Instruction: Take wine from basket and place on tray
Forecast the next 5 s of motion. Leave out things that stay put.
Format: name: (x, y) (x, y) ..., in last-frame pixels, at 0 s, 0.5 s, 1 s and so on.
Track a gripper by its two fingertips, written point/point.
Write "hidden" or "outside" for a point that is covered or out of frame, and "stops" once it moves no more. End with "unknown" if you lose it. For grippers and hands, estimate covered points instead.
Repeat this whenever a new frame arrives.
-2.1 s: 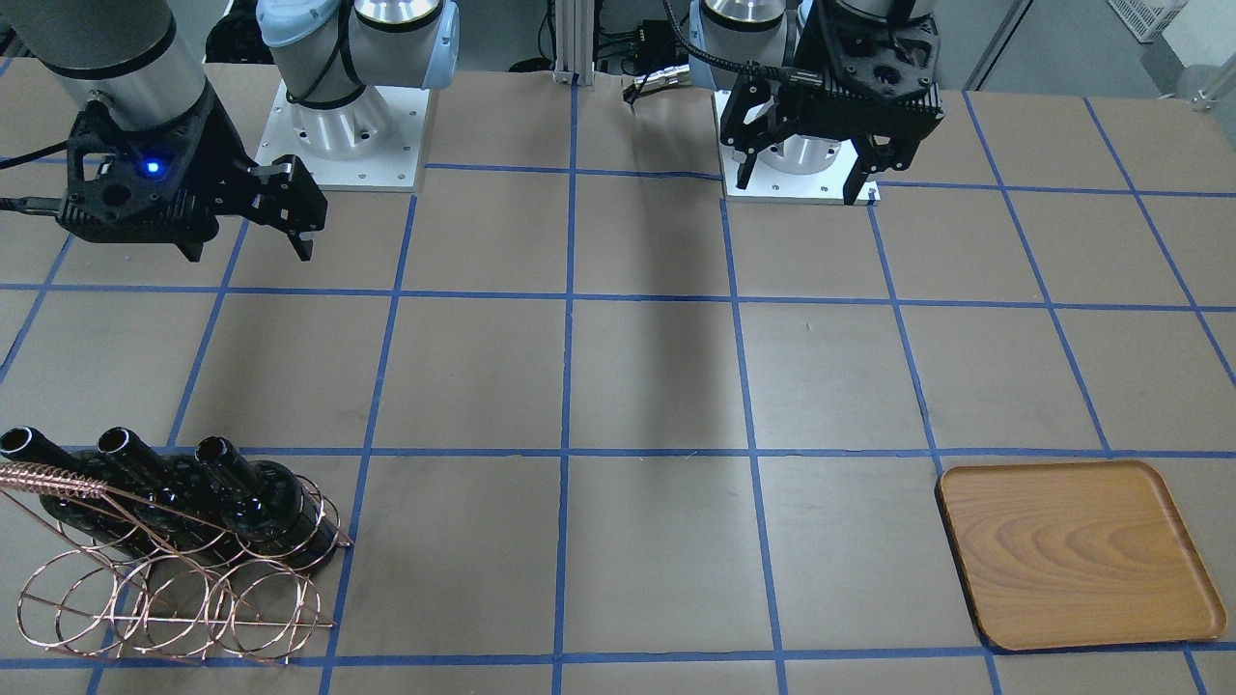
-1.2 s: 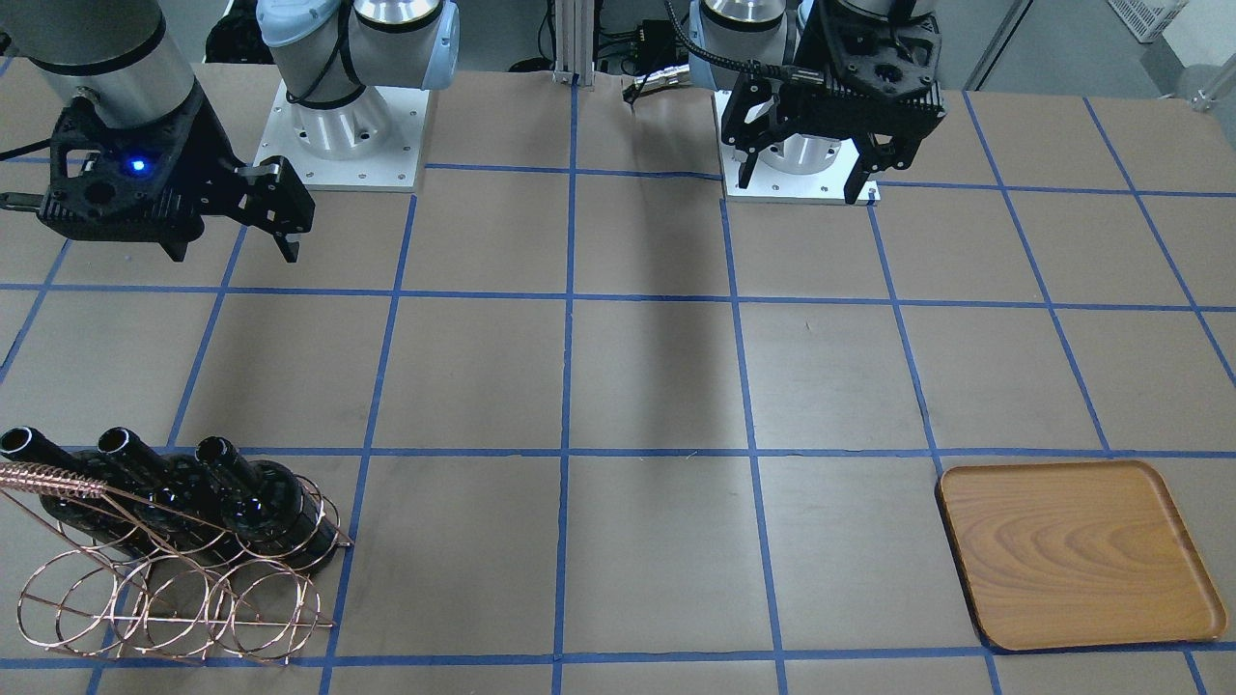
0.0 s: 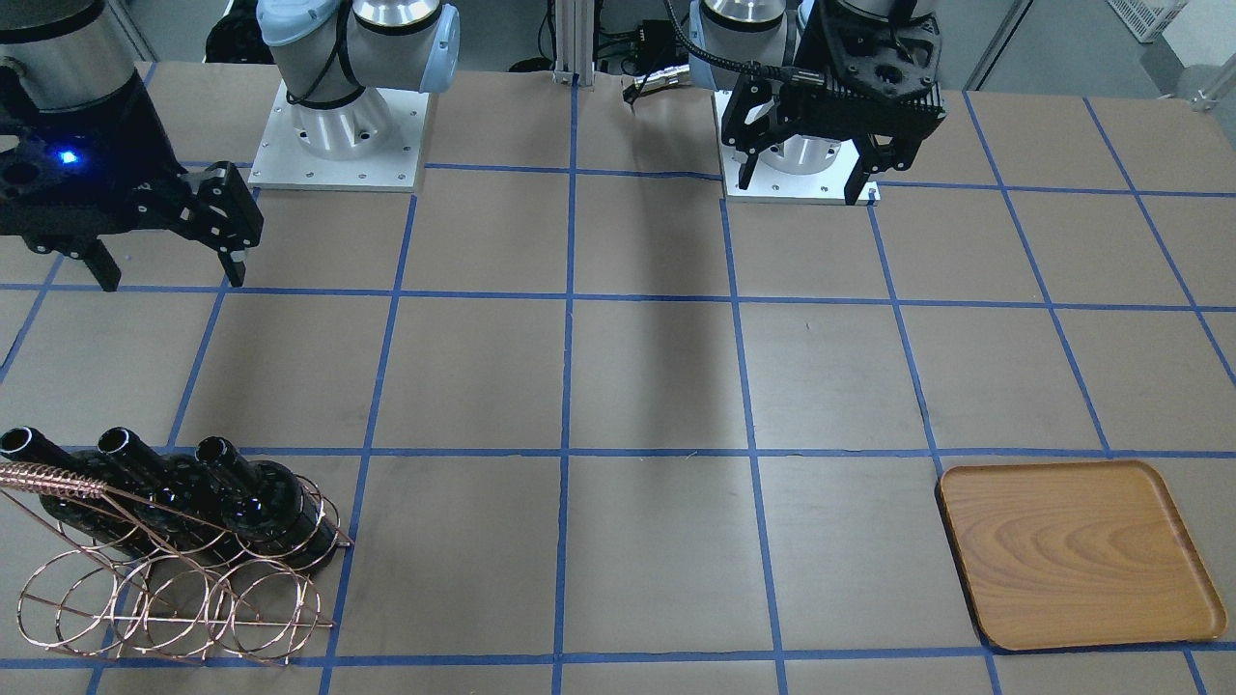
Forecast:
dark wine bottle: (176, 492) (176, 492) (176, 492) (176, 492) (176, 492) (176, 492) (176, 492) (176, 492) (176, 492) (169, 476) (162, 459)
robot's right gripper: (238, 278)/(121, 279) (158, 337)/(45, 347) (174, 401)/(73, 415) (184, 418)/(91, 431) (178, 423)/(96, 434) (168, 426)/(93, 435) (161, 431)/(108, 437) (155, 433)/(119, 437) (153, 433)/(117, 437) (142, 433)/(104, 437) (122, 410)/(81, 415)

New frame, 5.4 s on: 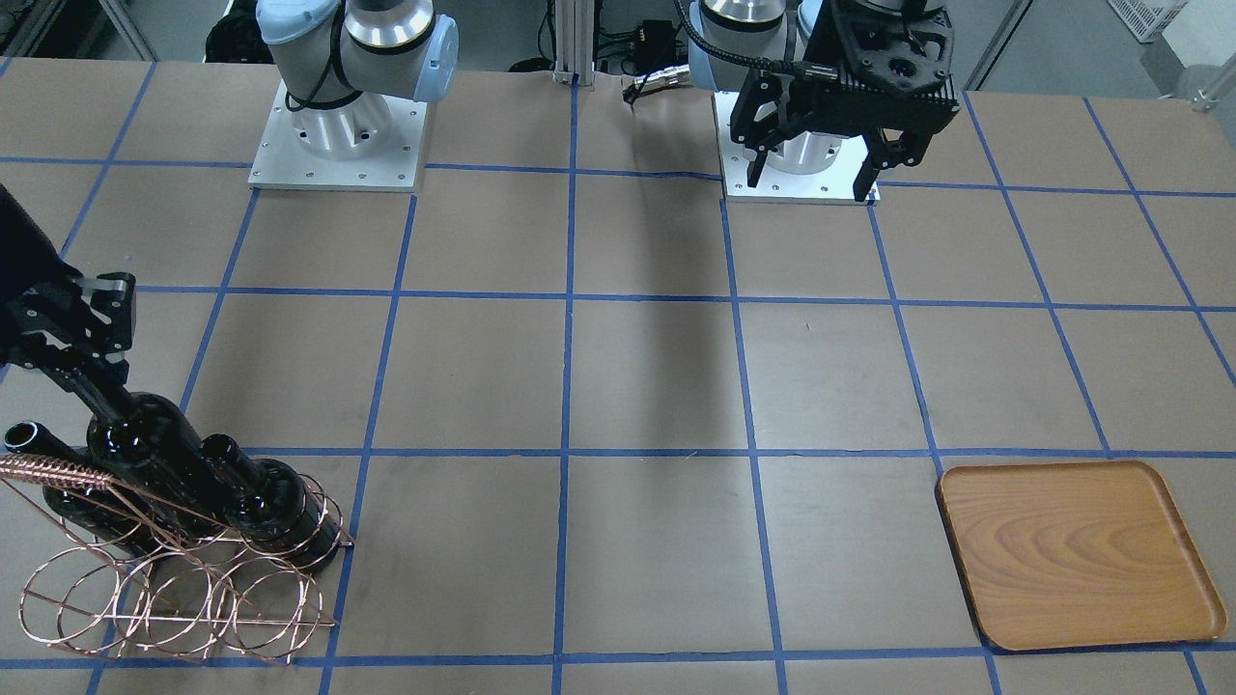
dark wine bottle: (156, 446) (202, 414) (247, 382) (312, 360) (443, 371) (522, 379) (592, 387) (602, 381) (605, 373) stops
robot's left gripper: (830, 208)/(741, 195) (831, 207)/(741, 194) (834, 206)/(744, 193) (850, 200)/(759, 189) (858, 196)/(766, 187) (862, 196)/(769, 188) (863, 195)/(770, 187) (863, 193)/(770, 186) (861, 194)/(768, 186) (851, 197)/(761, 189) (806, 206)/(719, 206)
robot's right gripper: (120, 345)/(77, 351) (128, 279)/(85, 284) (190, 267)/(149, 271) (292, 274)/(254, 277) (454, 292)/(420, 292) (569, 290)/(539, 289) (598, 314)/(569, 312) (602, 301)/(575, 298) (614, 294)/(566, 290) (600, 279)/(515, 271) (480, 310)/(384, 304)

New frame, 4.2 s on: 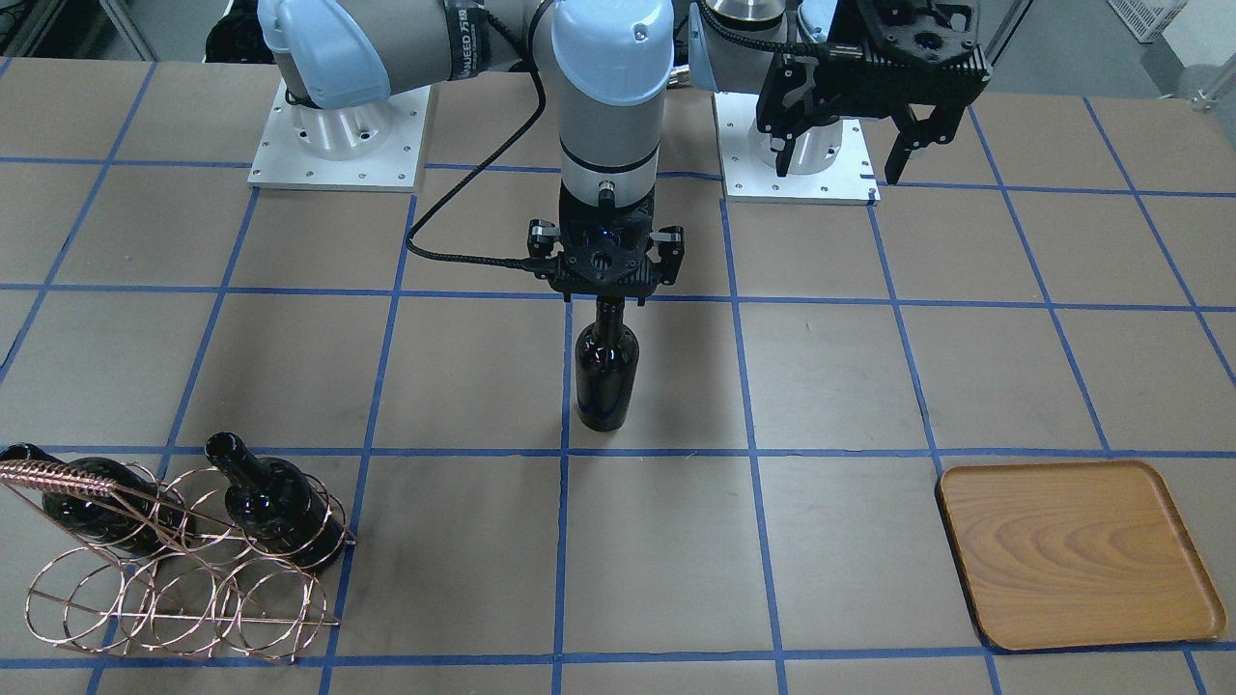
robot's left gripper: (860, 194)/(768, 186) (842, 202)/(752, 197) (776, 213)/(689, 214) (672, 249)/(590, 250) (654, 275)/(572, 274) (647, 315)/(568, 316) (640, 331)/(569, 332) (637, 328)/(573, 329) (636, 327)/(576, 328) (625, 327)/(577, 327) (604, 323)/(573, 323)
robot's right gripper: (621, 288)/(552, 281) (570, 285)/(481, 278) (443, 319)/(344, 313) (391, 326)/(290, 319) (378, 313)/(276, 307) (380, 301)/(279, 298) (385, 290)/(282, 293) (388, 282)/(287, 290) (386, 274)/(284, 281) stops

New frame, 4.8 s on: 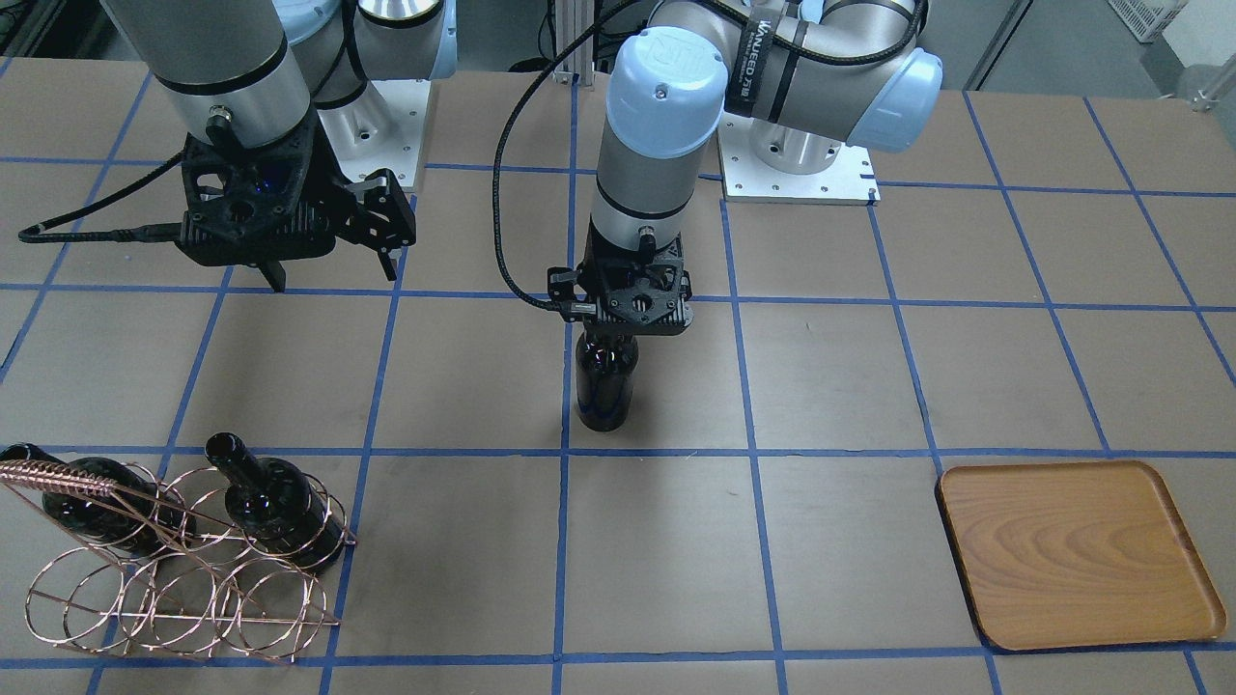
dark wine bottle: (606, 371) (660, 373) (714, 375) (793, 386) (955, 426) (1116, 466) (1125, 488) (1134, 510) (1140, 527) stops
robot's left gripper: (613, 325)/(575, 325) (604, 322)/(576, 322) (649, 332)/(620, 333) (806, 340)/(776, 337) (988, 357)/(960, 351) (1110, 421)/(1079, 415) (1147, 472)/(1117, 468) (1139, 481)/(1111, 478) (1136, 481)/(1109, 478) (1135, 480)/(1107, 477) (1146, 479)/(1100, 474)

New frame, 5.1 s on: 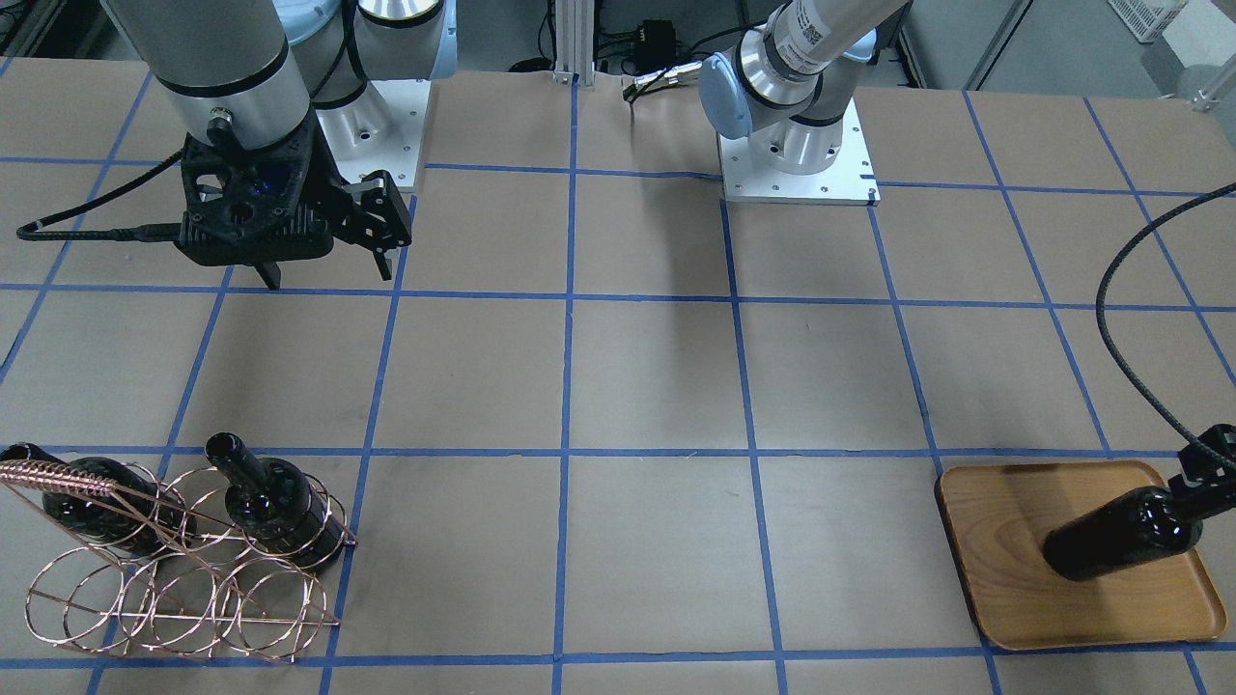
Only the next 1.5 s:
robot's left gripper: (1151, 479)/(1101, 473) (1207, 449)/(1142, 443) (1154, 392)/(1079, 379) (943, 337)/(868, 329)

